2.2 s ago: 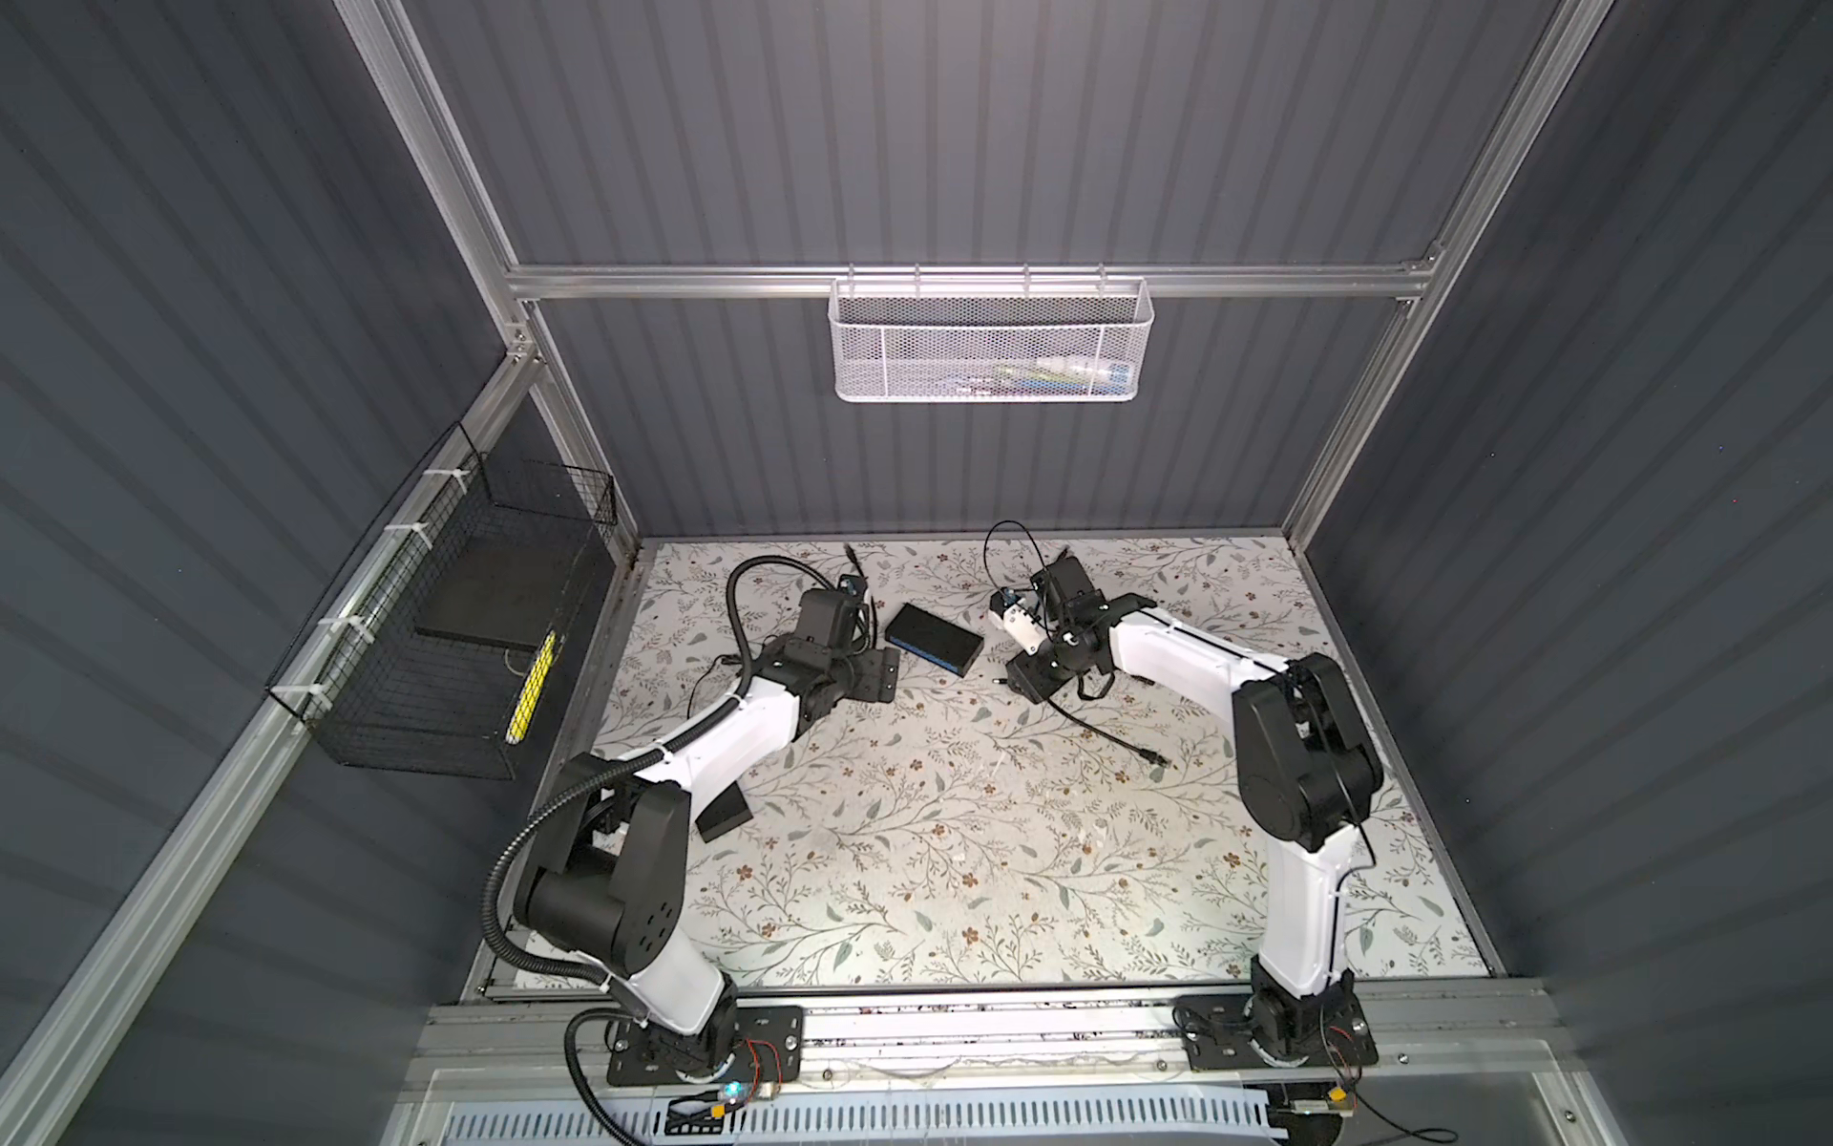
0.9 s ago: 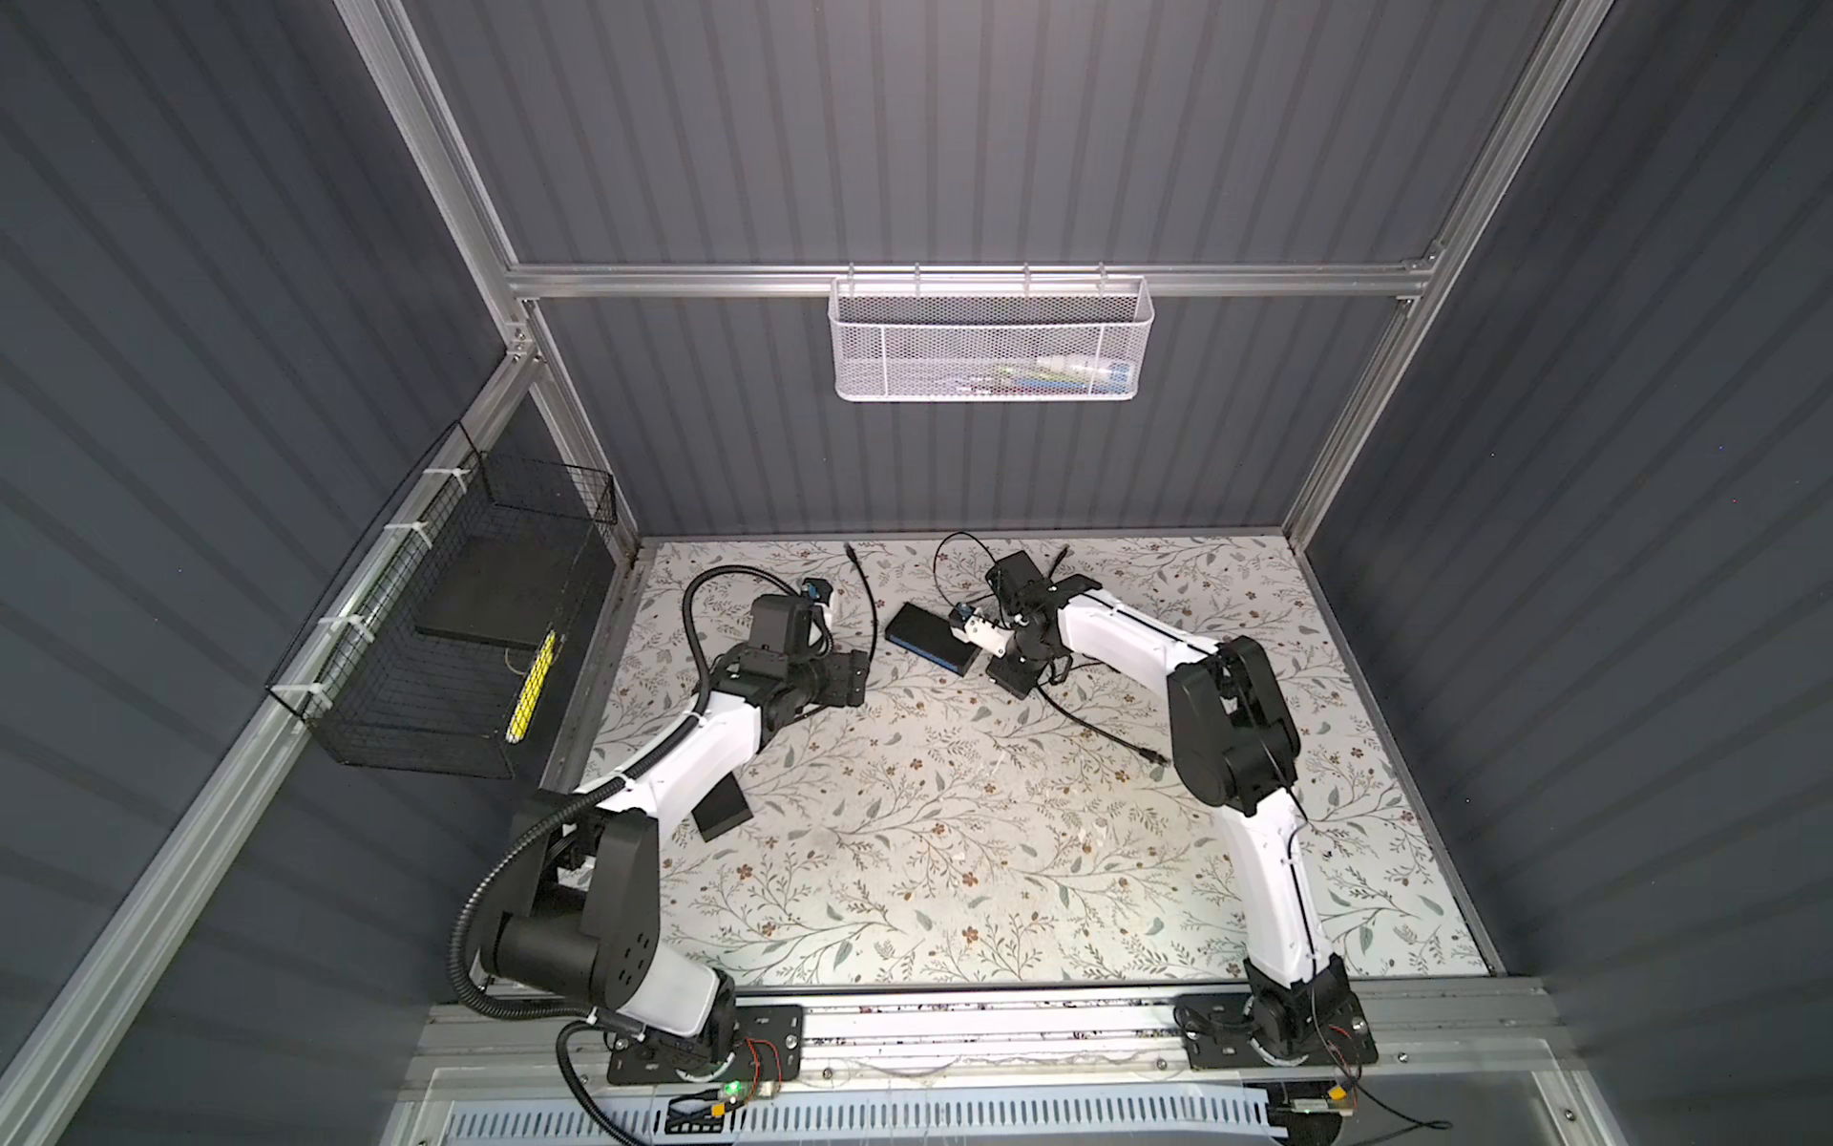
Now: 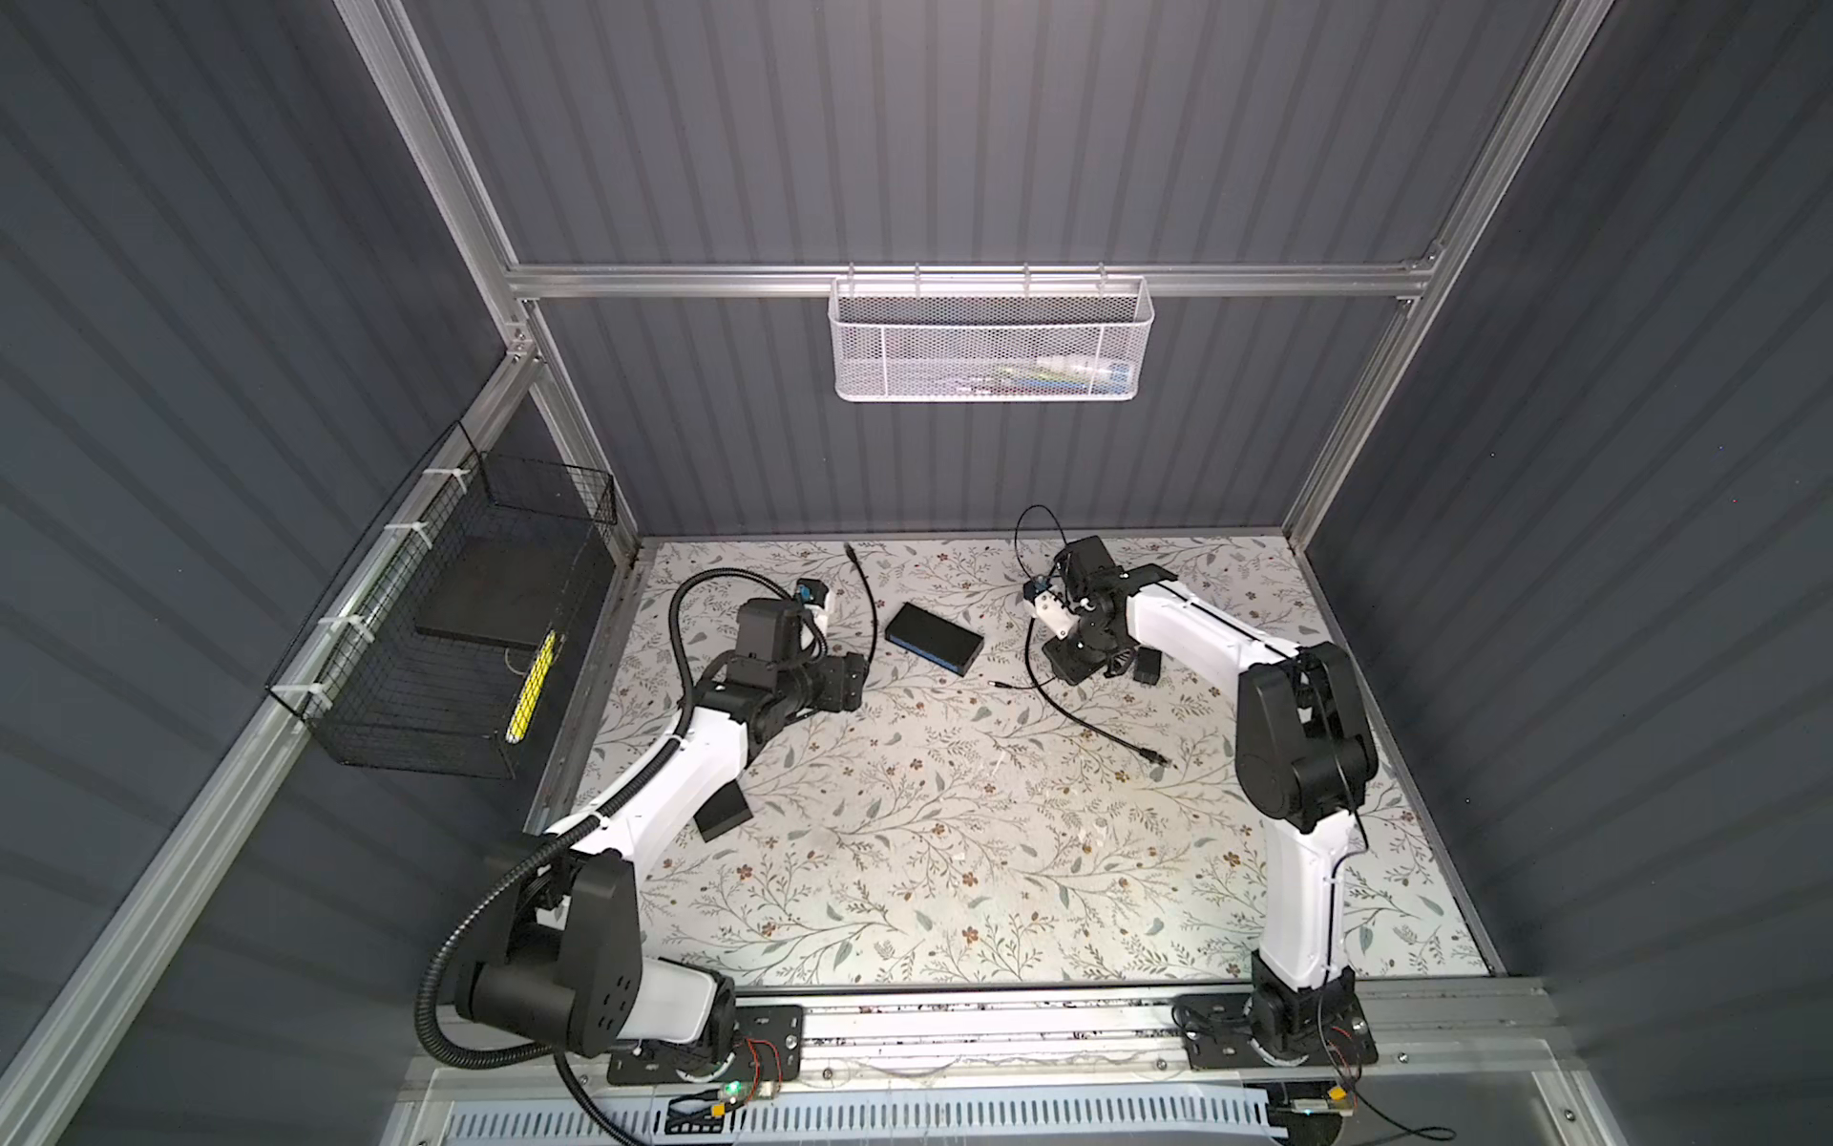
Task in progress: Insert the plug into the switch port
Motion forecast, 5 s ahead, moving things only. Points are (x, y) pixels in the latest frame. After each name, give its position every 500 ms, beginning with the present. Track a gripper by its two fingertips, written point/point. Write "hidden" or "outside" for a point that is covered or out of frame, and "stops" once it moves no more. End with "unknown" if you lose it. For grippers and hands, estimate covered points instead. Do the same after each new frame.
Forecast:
black ethernet cable: (1051, 696) (1051, 696) (1048, 699) (1048, 699) (1045, 699) (1011, 702) stops
left gripper: (859, 705)/(865, 665) (862, 705)/(868, 665) (862, 705)/(868, 665) (862, 705)/(868, 665) (862, 705)/(868, 665) (862, 705)/(868, 665) (859, 708)/(865, 668) (861, 707)/(868, 668) (867, 704)/(874, 668) (874, 698)/(882, 663) (889, 677)/(898, 643)
right gripper: (1048, 665)/(1068, 685) (1034, 688)/(1051, 708) (1022, 699)/(1040, 719) (1025, 685)/(1042, 705) (1028, 690)/(1045, 711) (991, 693)/(1005, 708) (978, 697)/(993, 709) (982, 706)/(999, 715) (989, 694)/(1006, 705) (995, 683)/(1012, 695) (999, 674)/(1014, 688)

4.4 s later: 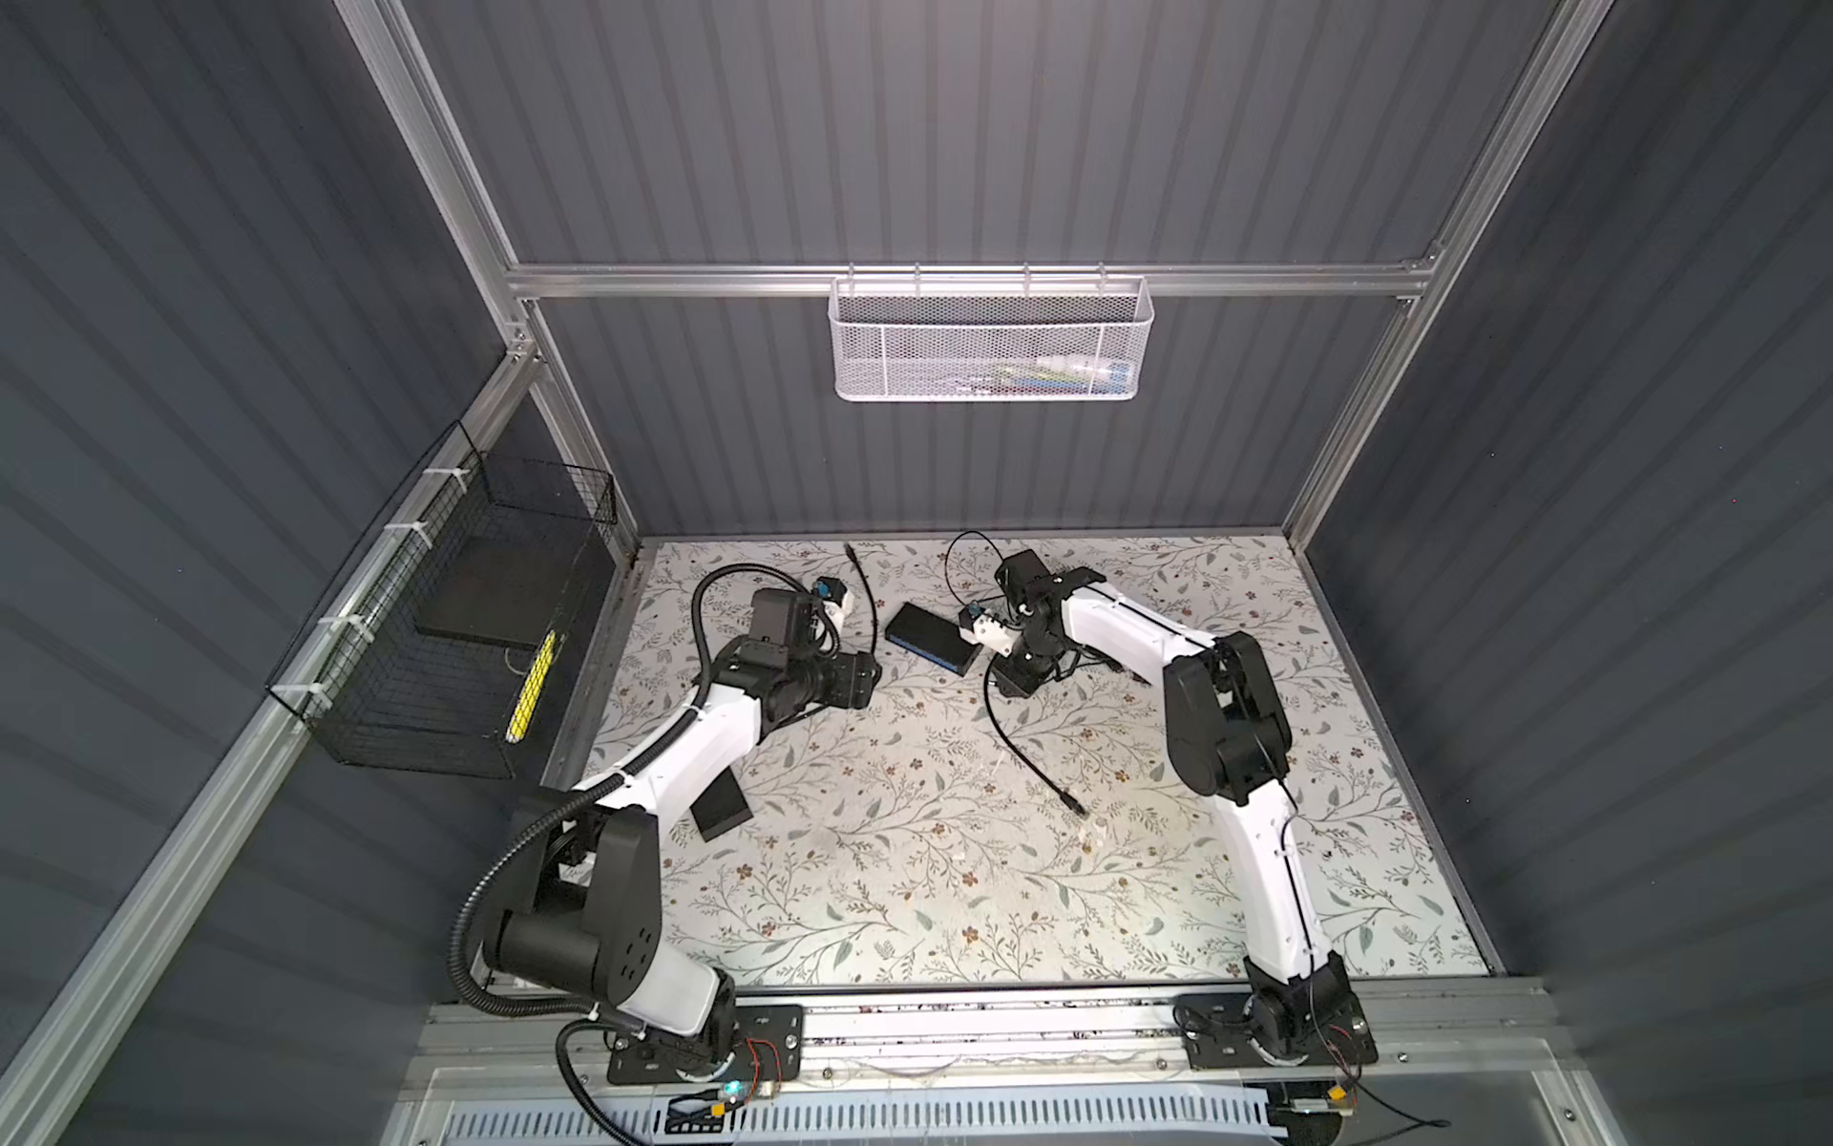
black ethernet cable: (1000, 711) (1000, 711) (1000, 711) (1000, 711) (1000, 711) (1000, 711) (1010, 708) (1053, 694) stops
black power adapter with cord and plug: (1108, 662) (1099, 671) (1090, 680) (1008, 691) (954, 716) (969, 738) (1008, 749) (1071, 733) (1088, 733) (1074, 733) (1072, 731)
left gripper: (871, 702)/(879, 668) (886, 681)/(895, 647) (902, 660)/(910, 626) (907, 649)/(916, 617) (903, 638)/(914, 609) (912, 637)/(926, 609) (924, 639)/(941, 611) (933, 642)/(950, 617) stops
right gripper: (994, 685)/(1011, 696) (998, 676)/(1014, 690) (1002, 667)/(1016, 683) (1000, 587)/(1012, 602) (967, 638)/(979, 650) (1014, 669)/(1024, 679) (1084, 678)/(1093, 686) (1129, 668)/(1140, 674) (1049, 685)/(1061, 694) (997, 699)/(1009, 711) (1001, 699)/(1012, 711)

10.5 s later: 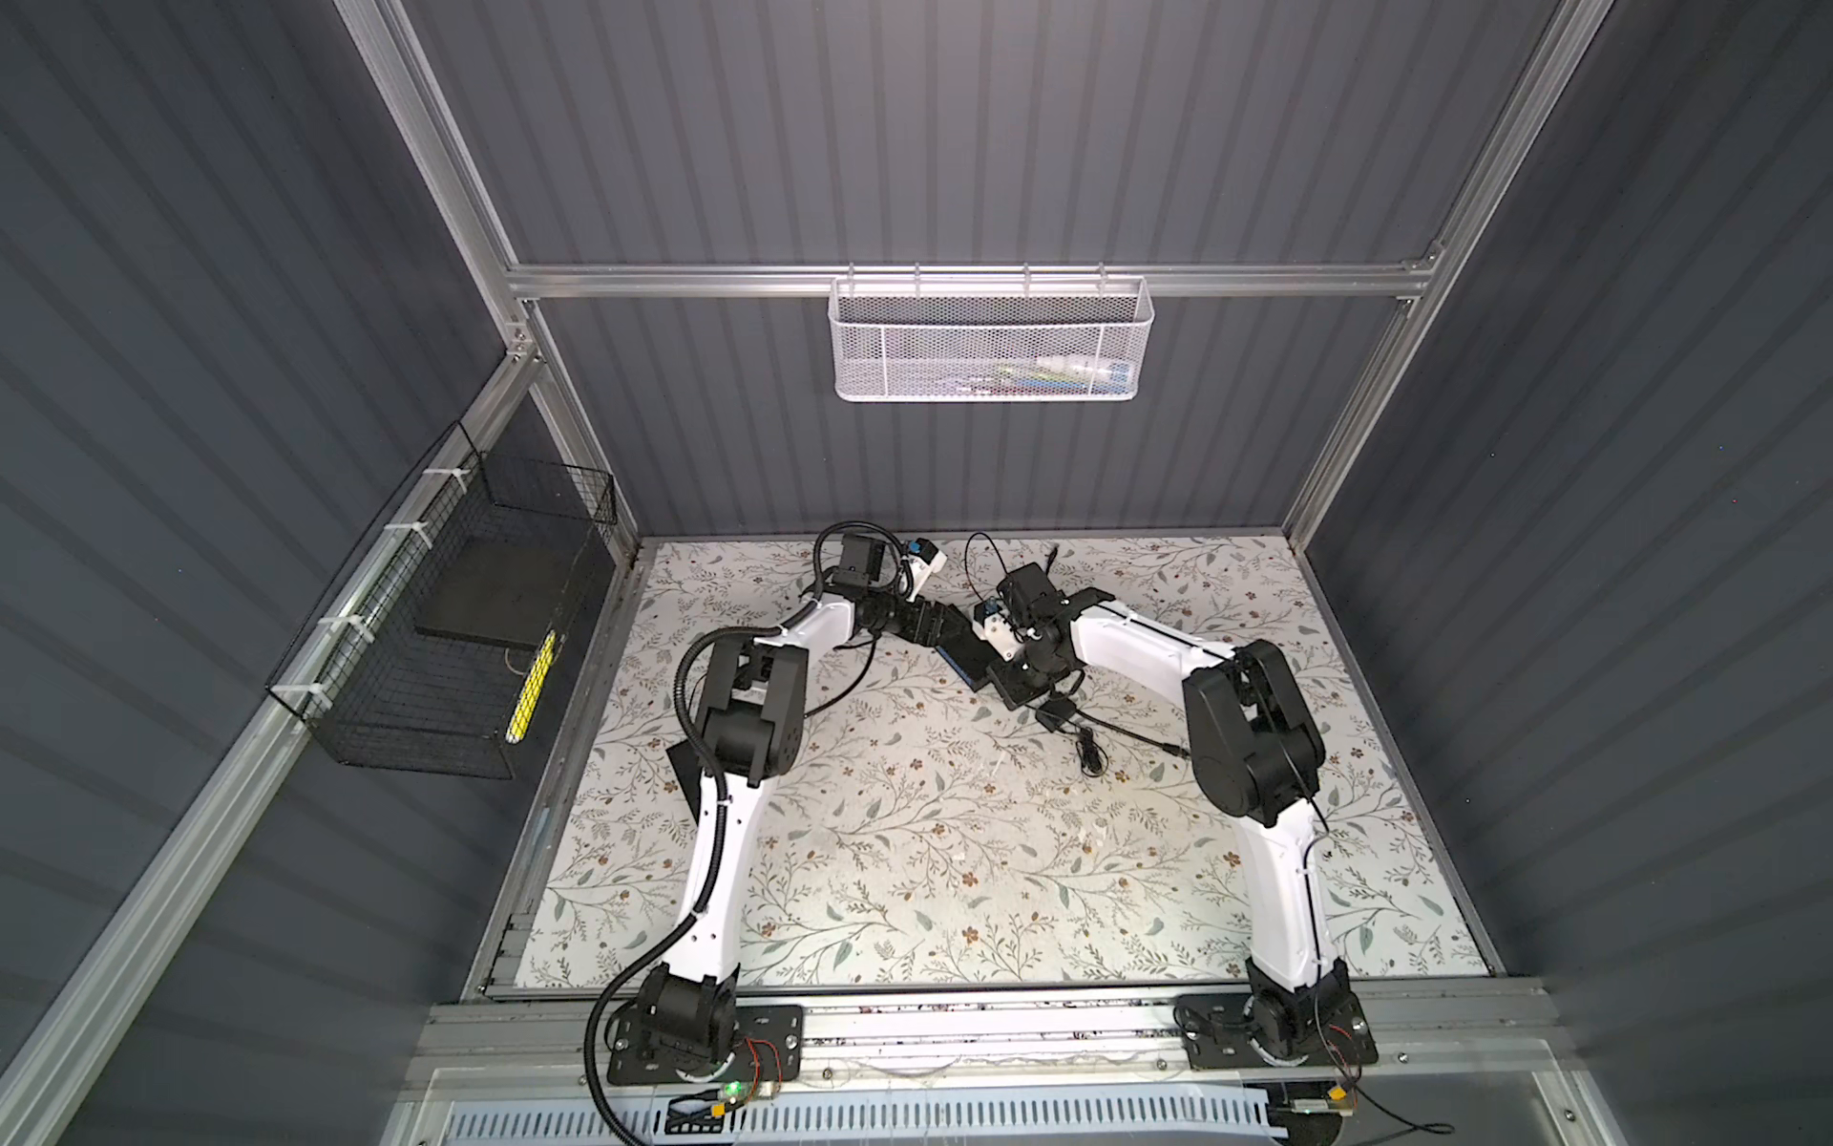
left gripper: (942, 645)/(962, 616) (942, 645)/(962, 616) (942, 645)/(962, 616) (939, 647)/(959, 616) (939, 647)/(959, 616) (939, 647)/(959, 616) (939, 647)/(959, 616) (938, 647)/(958, 616) (935, 653)/(953, 621) (928, 643)/(947, 612) (911, 632)/(929, 599)
right gripper: (1002, 693)/(1014, 705) (1000, 693)/(1011, 705) (997, 699)/(1008, 711) (997, 699)/(1008, 711) (994, 696)/(1005, 708) (991, 693)/(1002, 705) (991, 693)/(1002, 705) (991, 693)/(1002, 705) (1001, 692)/(1013, 705) (1024, 646)/(1034, 662) (1035, 611)/(1046, 626)

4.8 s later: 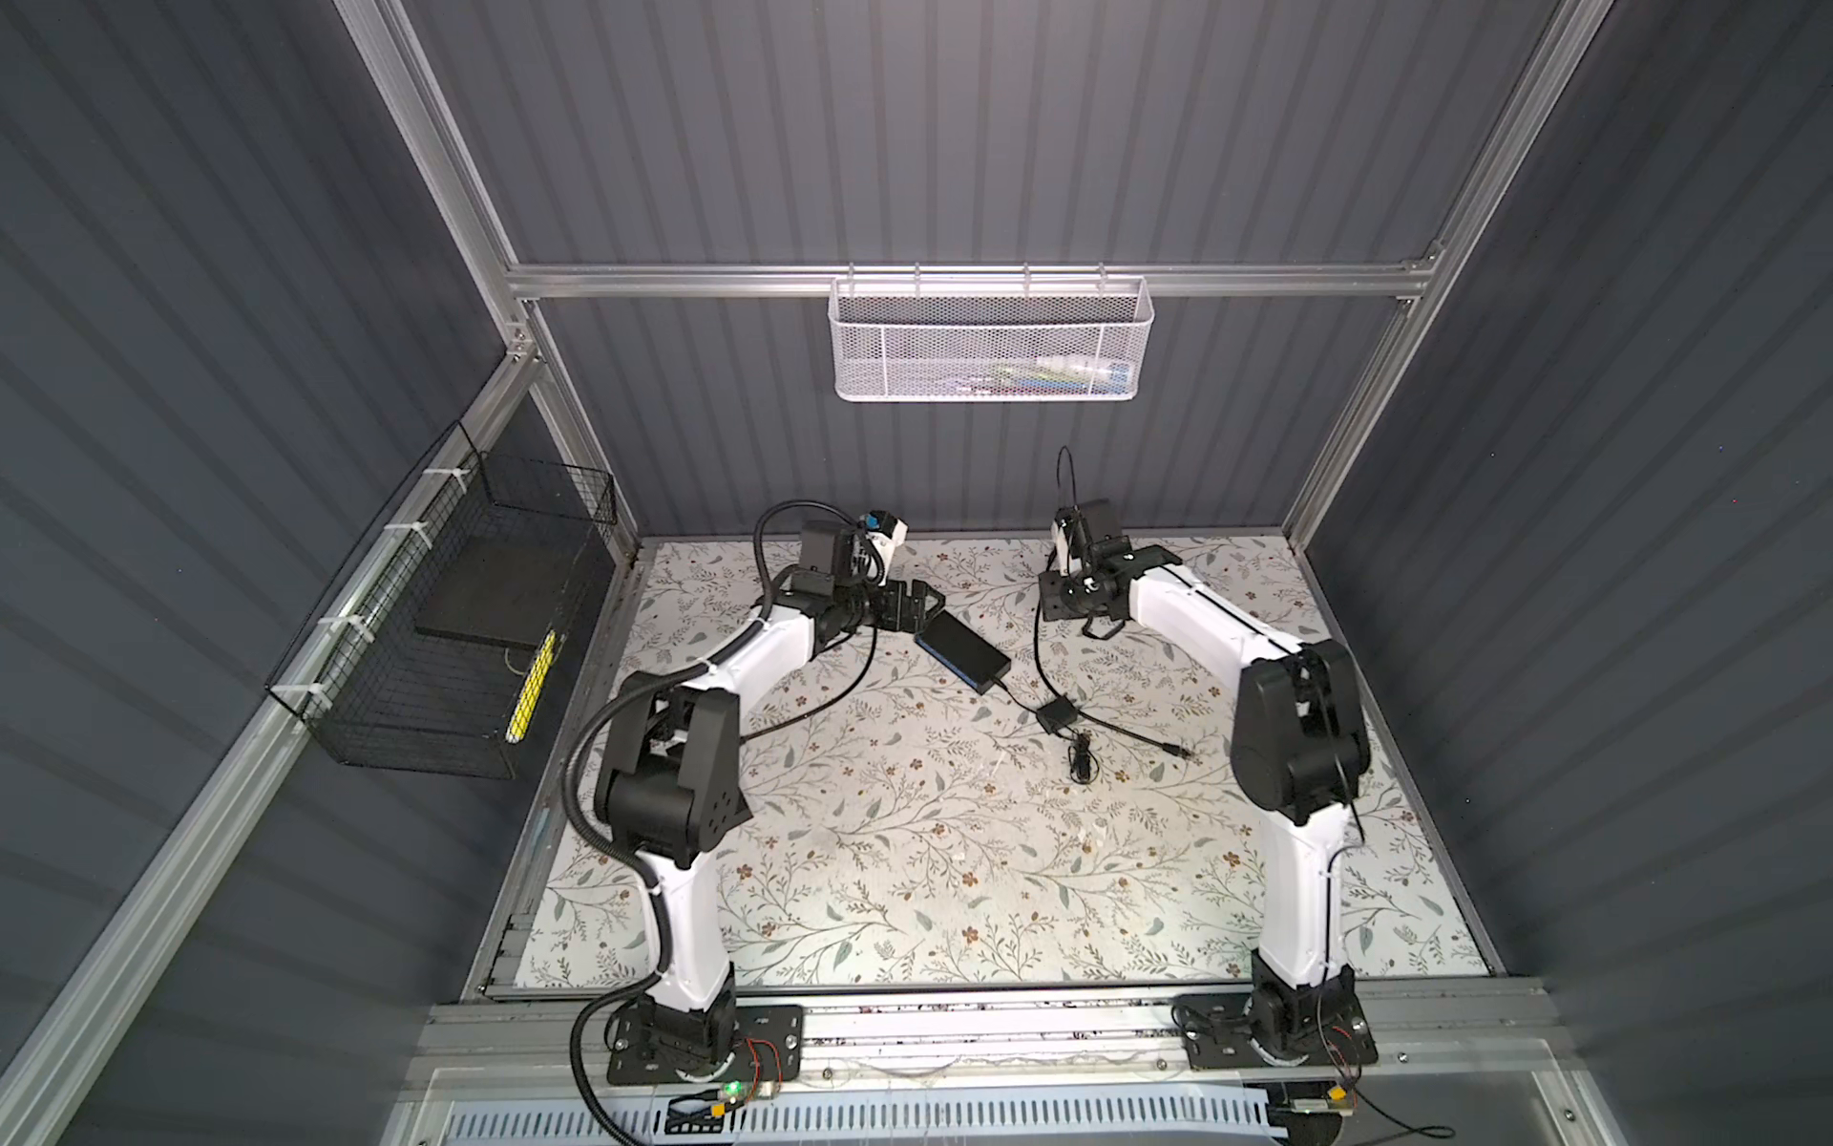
black ethernet cable: (1066, 690) (1066, 690) (1066, 698) (1069, 737) (1071, 776) (1084, 795) (1111, 798) (1129, 788) (1120, 784) stops
left gripper: (922, 630)/(942, 599) (894, 633)/(909, 600) (871, 638)/(883, 604) (875, 650)/(888, 617) (879, 662)/(894, 630) (833, 654)/(845, 623) (817, 652)/(829, 622) (828, 653)/(839, 625) stops
right gripper: (1040, 602)/(1048, 619) (1027, 624)/(1042, 636) (1018, 651)/(1037, 659) (1021, 695)/(1038, 705) (1025, 739)/(1040, 751) (1031, 750)/(1045, 762) (1050, 750)/(1064, 761) (1053, 729)/(1068, 741) (1016, 700)/(1030, 711) (988, 680)/(1002, 692) (988, 682)/(1002, 693)

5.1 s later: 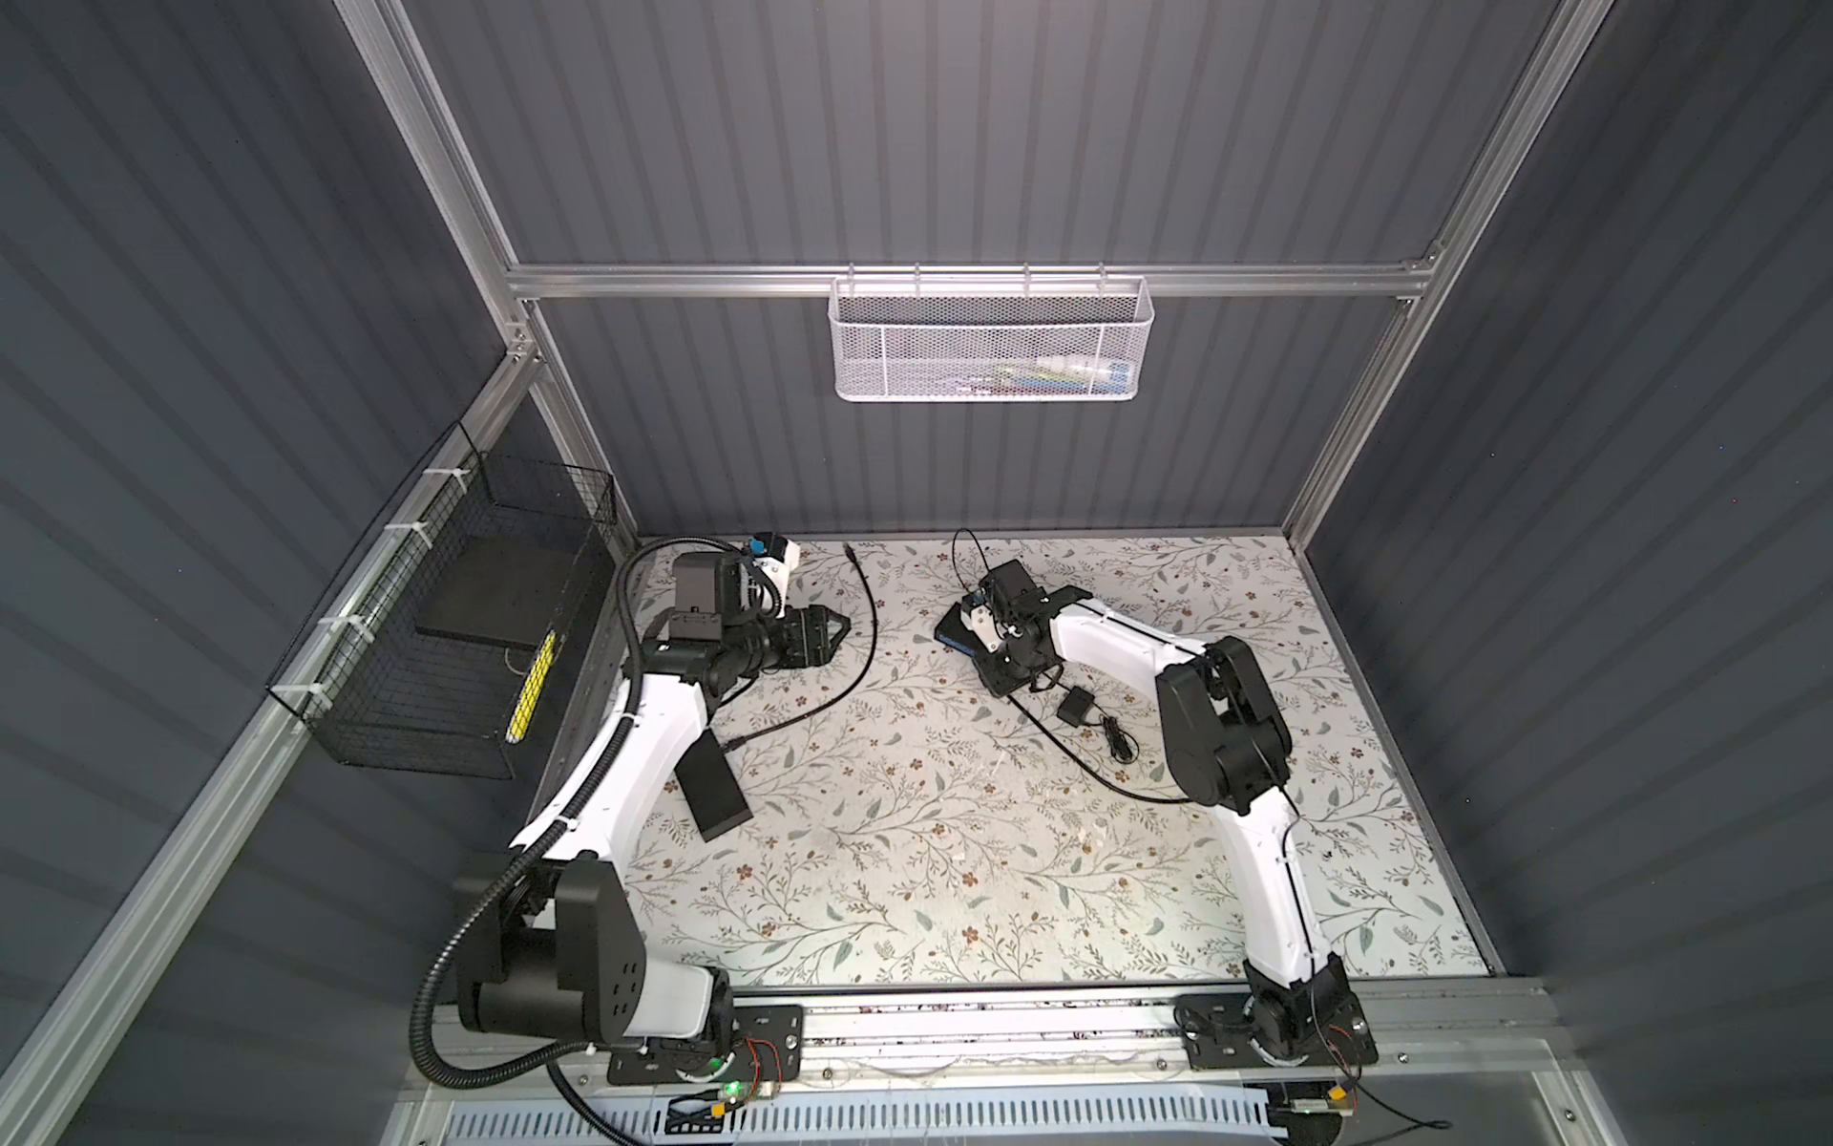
black ethernet cable: (1114, 782) (1100, 788) (1054, 774) (1044, 771) (1038, 771) stops
left gripper: (839, 650)/(851, 622) (845, 682)/(865, 647) (948, 733)/(985, 690) (962, 719)/(995, 678) (966, 708)/(996, 670) (965, 703)/(992, 666) (966, 697)/(989, 660) stops
right gripper: (988, 682)/(1002, 693) (988, 656)/(1000, 670) (974, 610)/(982, 627) (972, 600)/(980, 617) (969, 594)/(978, 611) (968, 593)/(977, 610) (970, 598)/(979, 616) (974, 606)/(983, 627) stops

